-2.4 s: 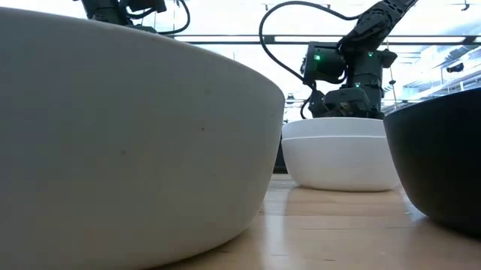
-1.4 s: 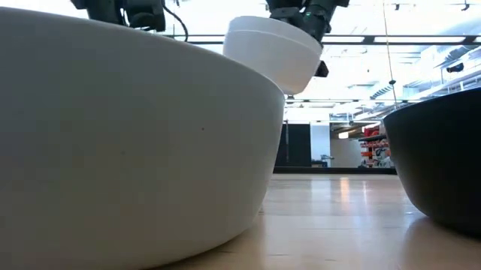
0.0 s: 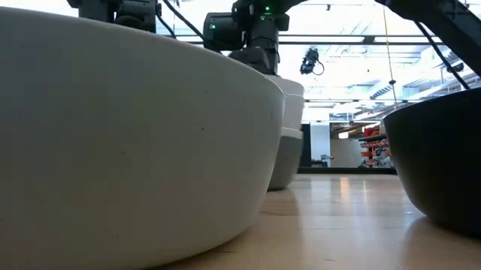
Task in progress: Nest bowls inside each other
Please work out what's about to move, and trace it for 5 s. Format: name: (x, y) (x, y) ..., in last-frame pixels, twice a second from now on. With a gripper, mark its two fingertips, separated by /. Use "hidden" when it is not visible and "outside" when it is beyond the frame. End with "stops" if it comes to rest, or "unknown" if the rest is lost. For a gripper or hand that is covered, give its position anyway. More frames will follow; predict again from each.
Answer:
white bowl: (247, 119) (252, 124) (253, 138) (256, 142) (257, 142) (257, 142) (257, 142) (257, 142) (257, 142) (257, 141) (257, 136)
white bowl: (248, 103) (253, 109) (253, 125) (256, 130) (256, 130) (256, 130) (256, 130) (256, 130) (256, 130) (257, 129) (258, 120)
white bowl: (244, 154) (253, 152) (253, 152) (256, 152) stops
dark gray bowl: (244, 163) (253, 163) stops
robot's left gripper: (104, 111)/(105, 111) (107, 111)/(108, 111) (111, 111)/(112, 111) (111, 111)/(112, 111) (118, 111)/(118, 110) (117, 111)/(118, 110) (119, 111)/(119, 111) (135, 108)/(136, 108) (143, 107)/(144, 106) stops
robot's right gripper: (260, 130)/(261, 130) (265, 131)/(266, 132) (264, 128)/(267, 132) (273, 127)/(277, 130) (262, 70)/(265, 77) (255, 59)/(255, 60) (262, 62)/(262, 62) (277, 64)/(277, 64) (274, 98)/(274, 98) (276, 113)/(276, 113) (265, 101)/(265, 101)

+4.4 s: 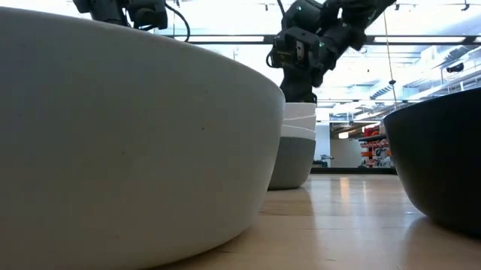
white bowl: (257, 130) (258, 122) stops
light gray bowl: (86, 141) (86, 141) (86, 141) (86, 141) (86, 141) (86, 141) (90, 140) (92, 137) (85, 141) (80, 153) (78, 157)
robot's left gripper: (143, 107)/(143, 106) (143, 107)/(144, 107) (133, 103)/(134, 102) (119, 68)/(121, 65) (85, 88)/(88, 84) (97, 95)/(100, 91) (85, 128)/(90, 124) (112, 110)/(117, 104) (102, 123)/(108, 119) (84, 138)/(90, 135) (98, 145)/(103, 143)
robot's right gripper: (273, 106)/(273, 106) (270, 109)/(270, 109) (306, 78)/(306, 78) (360, 43)/(360, 45) (390, 48)/(389, 50) (409, 51)/(408, 53) (412, 50)/(411, 53) (417, 61)/(416, 63) (417, 64)/(416, 66) (416, 64)/(415, 66) (413, 65)/(412, 66)

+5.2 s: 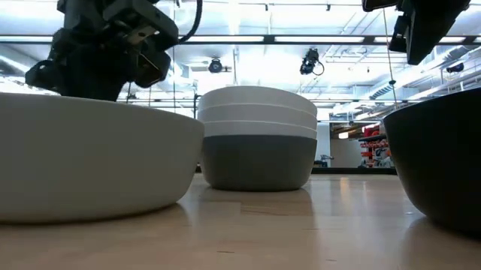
white bowl: (257, 135) (257, 135) (257, 135) (257, 135) (257, 135) (257, 135) (257, 135) (257, 135) (257, 135) (248, 134) (244, 132)
white bowl: (258, 119) (258, 119) (258, 119) (258, 119) (258, 119) (258, 119) (258, 119) (258, 119) (258, 119) (248, 118) (243, 115)
white bowl: (257, 151) (257, 151) (257, 151) (257, 151) (257, 151) (257, 151) (257, 151) (257, 151) (257, 151) (248, 150) (244, 149)
dark gray bowl: (257, 163) (257, 163) (257, 163) (257, 163) (257, 163) (257, 163) (257, 163) (257, 163) (257, 163) (248, 163) (244, 163)
light gray bowl: (78, 157) (78, 157) (78, 157) (84, 152) (93, 142) (103, 132) (127, 60) (201, 40) (238, 49) (242, 88) (242, 104)
robot's left gripper: (104, 138)/(108, 137) (94, 121)/(98, 119) (92, 130)/(100, 127) (100, 151)/(108, 149) (105, 164)/(110, 164) (106, 157)/(107, 157) (114, 89)/(114, 89) (195, 51)/(195, 51) (215, 81)/(215, 81) (212, 104)/(213, 104) (212, 122)/(212, 122)
robot's right gripper: (414, 64)/(413, 66) (414, 64)/(414, 66) (415, 64)/(414, 66) (415, 64)/(414, 66) (429, 59)/(428, 61) (435, 55)/(434, 57) (425, 58)/(424, 60) (414, 59)/(413, 61) (408, 62)/(408, 63) stops

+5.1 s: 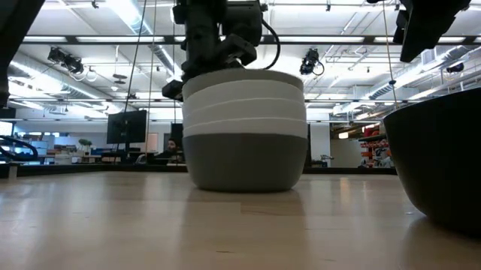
white bowl: (244, 132) (262, 130) (272, 128) (280, 127) (280, 127) (280, 132) stops
white bowl: (243, 115) (260, 111) (270, 109) (278, 108) (278, 108) (280, 112) stops
white bowl: (245, 149) (263, 149) (272, 148) (280, 147) stops
dark gray bowl: (245, 163) (263, 163) (273, 163) (281, 163) stops
light gray bowl: (243, 103) (250, 72) (262, 79) (277, 94) (277, 94) (280, 97) (285, 97) stops
robot's left gripper: (212, 121)/(212, 121) (229, 84)/(232, 81) (223, 91)/(228, 87) (235, 98)/(240, 92) (243, 100)/(248, 95) (242, 102)/(247, 98) (242, 101)/(247, 97) (237, 81)/(239, 78) (232, 66)/(234, 63) (228, 78)/(229, 76) (227, 87)/(229, 85)
robot's right gripper: (406, 61)/(406, 63) (406, 61)/(406, 63) (408, 68)/(407, 70) (418, 79)/(417, 81) (335, 34)/(335, 36) (326, 99)/(326, 99) (310, 80)/(310, 80) (312, 84)/(312, 84) stops

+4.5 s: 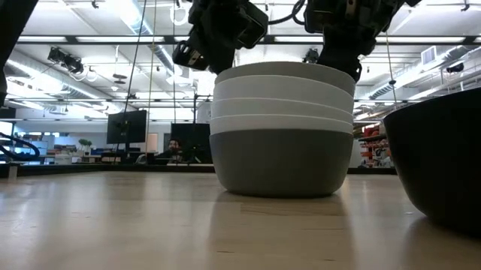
white bowl: (283, 114) (283, 114) (283, 114) (271, 113) stops
light gray bowl: (284, 100) (284, 100) (284, 100) (271, 99) stops
robot's left gripper: (228, 78)/(229, 76) (227, 87)/(229, 85) (227, 87)/(228, 85) (221, 103)/(222, 103) (249, 73)/(250, 72) (252, 80)/(253, 79) (252, 81)/(253, 80) (251, 84)/(253, 83) (243, 95)/(245, 94) (215, 102)/(216, 102) (206, 100)/(207, 100)
robot's right gripper: (312, 85)/(312, 85) (313, 84)/(313, 85) (313, 84)/(313, 84) (314, 83)/(314, 83) (318, 79)/(318, 80) (330, 77)/(330, 77) (330, 80)/(330, 80) (327, 85)/(327, 85) (421, 53)/(421, 56) outside outside

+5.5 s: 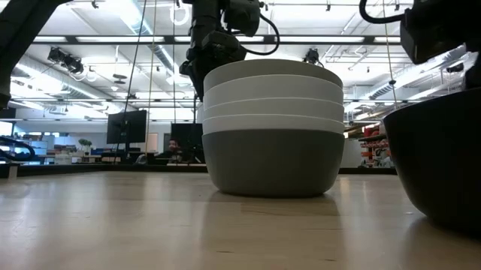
white bowl: (274, 133) (274, 133) (274, 133) (274, 133) (274, 133) (274, 133) (274, 133) (279, 134) (298, 133) (302, 128) (304, 127)
white bowl: (274, 113) (274, 113) (274, 113) (274, 113) (274, 113) (274, 113) (274, 113) (279, 113) (298, 112) (301, 107) (304, 104)
white bowl: (274, 150) (274, 150) (274, 150) (274, 150) (274, 150) (274, 150) (274, 150) (279, 150) (298, 149) (302, 147) (304, 146)
dark gray bowl: (274, 163) (274, 163) (274, 163) (274, 163) (274, 163) (274, 163) (274, 163) (279, 163) (298, 163) (302, 163) (304, 163)
light gray bowl: (274, 98) (274, 98) (274, 98) (274, 98) (274, 98) (274, 98) (274, 98) (279, 99) (298, 97) (301, 88) (304, 84)
black bowl: (470, 160) (469, 160) (469, 160) (471, 140) (445, 35) (388, 25) (324, 40) (277, 58) (296, 77) (301, 76) (304, 75)
robot's right gripper: outside outside outside outside (476, 70)/(476, 70) (348, 50)/(348, 50) (302, 60)/(302, 60) (276, 84)/(276, 84) (293, 92)/(293, 92) (294, 101)/(294, 101) (295, 101)/(294, 102)

